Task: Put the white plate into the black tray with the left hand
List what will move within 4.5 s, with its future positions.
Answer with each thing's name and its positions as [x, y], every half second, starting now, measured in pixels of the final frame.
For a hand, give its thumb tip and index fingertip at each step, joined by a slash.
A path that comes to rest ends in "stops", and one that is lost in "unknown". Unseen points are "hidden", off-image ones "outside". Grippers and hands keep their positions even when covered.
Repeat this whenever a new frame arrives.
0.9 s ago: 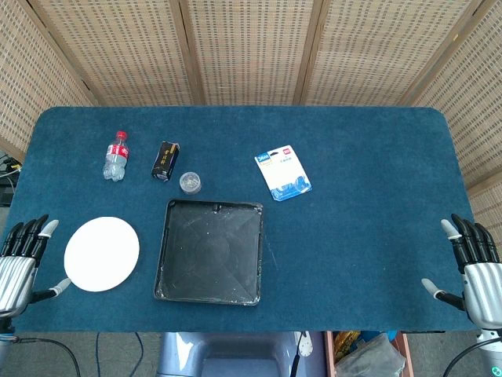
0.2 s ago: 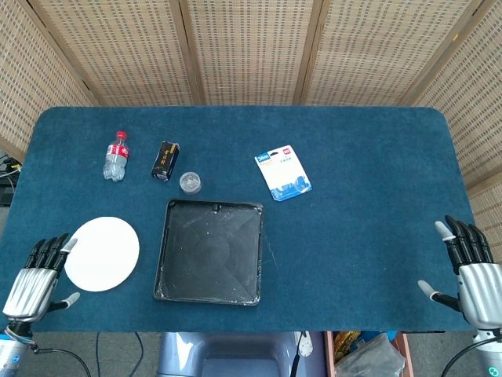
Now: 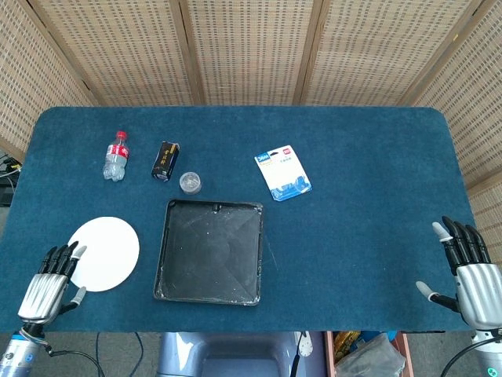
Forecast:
white plate: [101, 254] [101, 254] [102, 253] [103, 249] [105, 241] [111, 220] [160, 220] [207, 234] [218, 245] [217, 248]
left robot hand: [84, 289]/[85, 247] [100, 298]/[101, 259] [99, 290]/[99, 250] [99, 285]/[102, 265] [97, 272]/[98, 264] [97, 246]/[98, 239] [141, 241]/[143, 235] [189, 252]/[192, 247] [200, 272]/[210, 234] [178, 277]/[191, 225]

